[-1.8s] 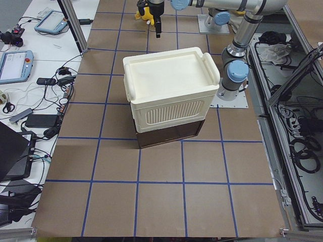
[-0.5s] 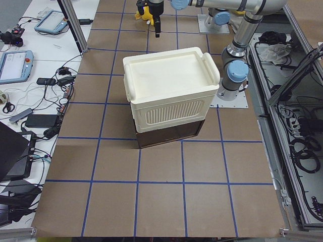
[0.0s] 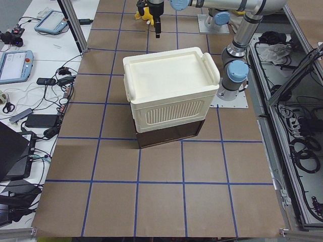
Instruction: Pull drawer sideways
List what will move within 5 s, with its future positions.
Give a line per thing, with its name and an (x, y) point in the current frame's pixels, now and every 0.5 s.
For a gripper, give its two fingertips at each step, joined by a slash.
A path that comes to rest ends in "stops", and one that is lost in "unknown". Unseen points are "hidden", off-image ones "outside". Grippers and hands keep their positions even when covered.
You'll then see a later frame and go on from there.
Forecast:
black two-finger gripper: (158, 38)/(158, 36) (159, 44)/(159, 42) (161, 50)/(160, 47) (158, 60)/(158, 57) (155, 70)/(155, 67) (154, 77)/(154, 74) (153, 81)/(153, 78) (153, 83)/(153, 80) stops

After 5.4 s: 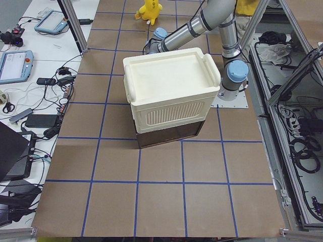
black two-finger gripper: (152, 85)/(152, 82) (152, 84)/(152, 81) (153, 83)/(153, 80) (153, 82)/(153, 79) (153, 81)/(153, 79) (153, 80)/(153, 78) (153, 80)/(153, 77) (154, 79)/(154, 76) (154, 78)/(154, 76) stops

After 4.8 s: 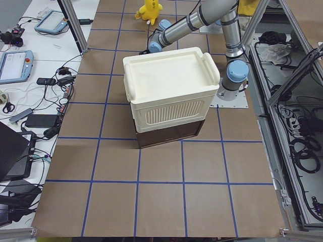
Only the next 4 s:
black two-finger gripper: (154, 76)/(154, 74) (154, 75)/(154, 73) (154, 75)/(154, 72) (154, 75)/(154, 72) (153, 67)/(153, 64) (152, 56)/(151, 53) (153, 44)/(153, 41) (155, 33)/(155, 31) (157, 32)/(157, 30)

